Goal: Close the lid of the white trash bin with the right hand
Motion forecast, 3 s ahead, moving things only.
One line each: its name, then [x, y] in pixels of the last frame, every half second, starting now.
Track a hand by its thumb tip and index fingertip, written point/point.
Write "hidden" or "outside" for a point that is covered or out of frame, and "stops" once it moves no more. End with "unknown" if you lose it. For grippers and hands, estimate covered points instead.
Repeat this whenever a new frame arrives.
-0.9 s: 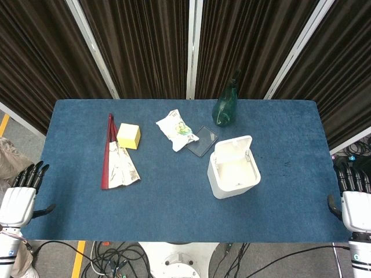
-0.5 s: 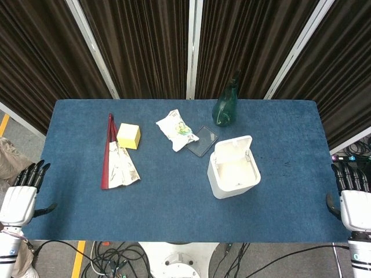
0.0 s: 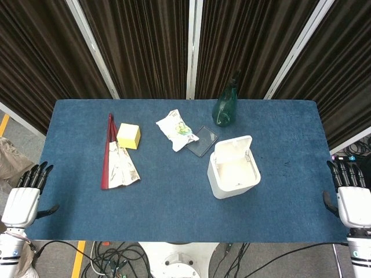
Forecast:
white trash bin lid: [232, 149] [232, 149] [232, 149] [233, 152] [233, 158] [235, 166] [234, 166]
left robot hand: [59, 206]/[53, 166] [60, 205]/[53, 165] [54, 205]/[46, 165] stops
right robot hand: [325, 192]/[328, 162] [292, 177]/[288, 142] [253, 162]/[238, 130] [240, 162]/[222, 132] [242, 175]/[223, 145] [250, 189]/[231, 160] [250, 192]/[231, 163]

